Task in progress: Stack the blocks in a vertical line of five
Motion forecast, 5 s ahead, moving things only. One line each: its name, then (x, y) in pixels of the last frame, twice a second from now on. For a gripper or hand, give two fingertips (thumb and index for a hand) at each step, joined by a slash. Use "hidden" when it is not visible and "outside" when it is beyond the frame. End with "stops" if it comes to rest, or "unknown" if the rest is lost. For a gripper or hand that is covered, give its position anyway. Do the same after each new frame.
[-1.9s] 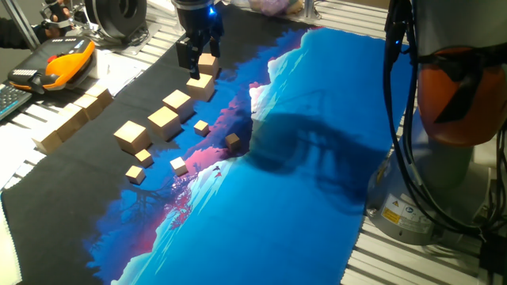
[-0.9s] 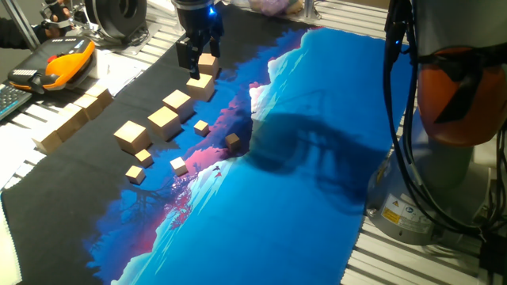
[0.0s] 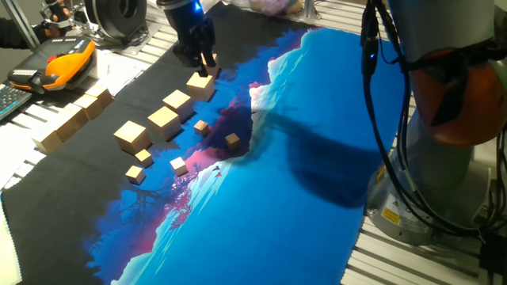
human hand: (55, 17)/(62, 10) (55, 17)/(62, 10) (55, 17)/(62, 10) (54, 15)/(61, 8) (39, 17)/(43, 10) (28, 9)/(32, 4) (26, 4)/(30, 2) stops
gripper: (204, 75)/(212, 66) (208, 72)/(209, 70) (208, 71)/(208, 71) (208, 71)/(208, 71) (207, 71)/(207, 71) (207, 71)/(207, 71) (202, 70)/(205, 65) (196, 65)/(201, 59) (189, 69)/(199, 58) (192, 68)/(202, 55) (195, 66)/(199, 59)

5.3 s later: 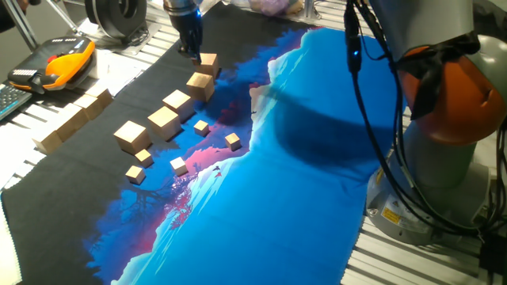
large wooden cube: (207, 65) (207, 65) (207, 65) (207, 65) (207, 65) (207, 65) (207, 64) (213, 61) (224, 61) (231, 67) (239, 72)
human hand: (25, 4)/(29, 2) (24, 4)/(29, 2) (25, 5)/(30, 2) (27, 6)/(32, 2) (28, 8)/(33, 3) (30, 10)/(35, 5) (31, 11)/(37, 6) (34, 9)/(40, 4) (39, 9)/(45, 4) (42, 10)/(49, 4) (45, 12)/(53, 5)
gripper: (197, 64)/(198, 62) (193, 60)/(195, 55) (191, 57)/(196, 45) (194, 60)/(201, 42) (197, 62)/(204, 44) (201, 67)/(206, 53) (204, 69)/(208, 56) (209, 61)/(212, 51) (224, 64)/(227, 52) (239, 71)/(242, 59) (238, 74)/(241, 63)

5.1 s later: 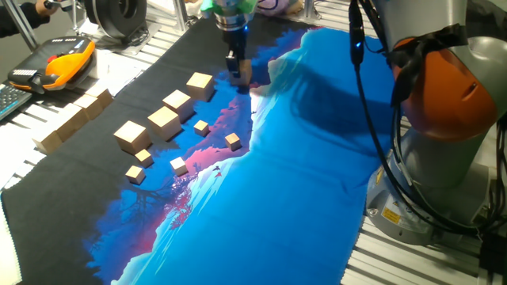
large wooden cube: (200, 87) (200, 87) (200, 87) (200, 87) (200, 87) (200, 87) (201, 87) (202, 85) (209, 75) (220, 60) (228, 50)
human hand: (46, 12)/(54, 6) (45, 12)/(53, 5) (41, 10)/(48, 4) (31, 8)/(38, 4) (30, 11)/(36, 6) (29, 14)/(35, 9) (30, 16)/(36, 10) (30, 16)/(36, 9) (30, 11)/(36, 6) (29, 6)/(36, 2) (29, 4)/(36, 1)
gripper: (237, 75)/(241, 64) (236, 78)/(242, 64) (230, 73)/(240, 55) (212, 69)/(223, 52) (200, 77)/(211, 62) (196, 84)/(207, 69) (193, 88)/(207, 70) (198, 90)/(206, 77) (205, 79)/(210, 66) (217, 62)/(222, 50) (225, 51)/(229, 39)

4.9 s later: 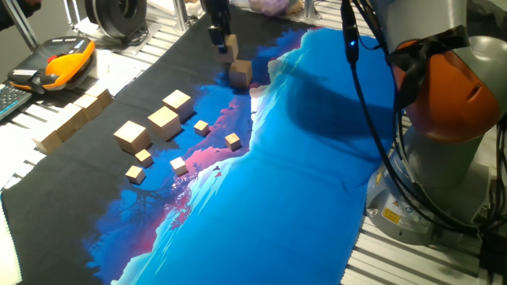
large wooden cube: (226, 49) (234, 52) (235, 57) stops
gripper: (223, 51)/(227, 39) (232, 53)/(238, 41) (233, 59)/(239, 46) (235, 59)/(240, 47) (236, 60)/(241, 48) (236, 61)/(242, 49) (236, 61)/(242, 48) (235, 61)/(243, 48) (234, 61)/(243, 47) (230, 54)/(238, 39) (209, 50)/(219, 36)

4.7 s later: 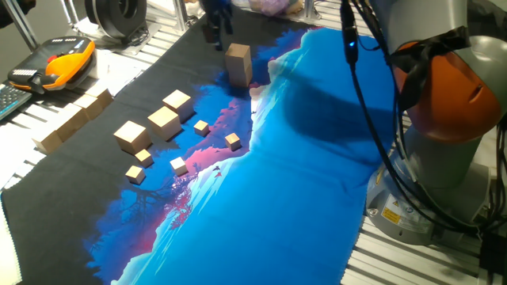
gripper: (223, 49)/(232, 34) (197, 51)/(208, 38) (183, 65)/(196, 53) (185, 65)/(194, 55) (185, 65)/(195, 55) (174, 74)/(190, 58) (162, 86)/(182, 69) (158, 95)/(179, 78) (159, 102)/(181, 85) (163, 108)/(185, 91) (169, 109)/(186, 94)

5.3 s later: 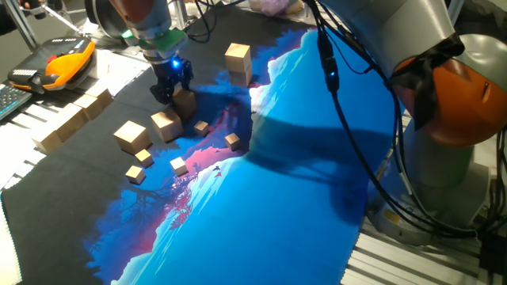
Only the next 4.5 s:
large wooden cube: (182, 104) (192, 85) (202, 64) (205, 46) (211, 39) (216, 31) (222, 31) (227, 35) (232, 40) (234, 41)
gripper: (174, 107)/(186, 95) (182, 89)/(193, 78) (195, 66)/(206, 56) (199, 46)/(209, 36) (198, 45)/(209, 34) (209, 33)/(216, 22) (221, 30)/(228, 18) (225, 36)/(232, 24) (228, 43)/(234, 31) (231, 44)/(237, 32)

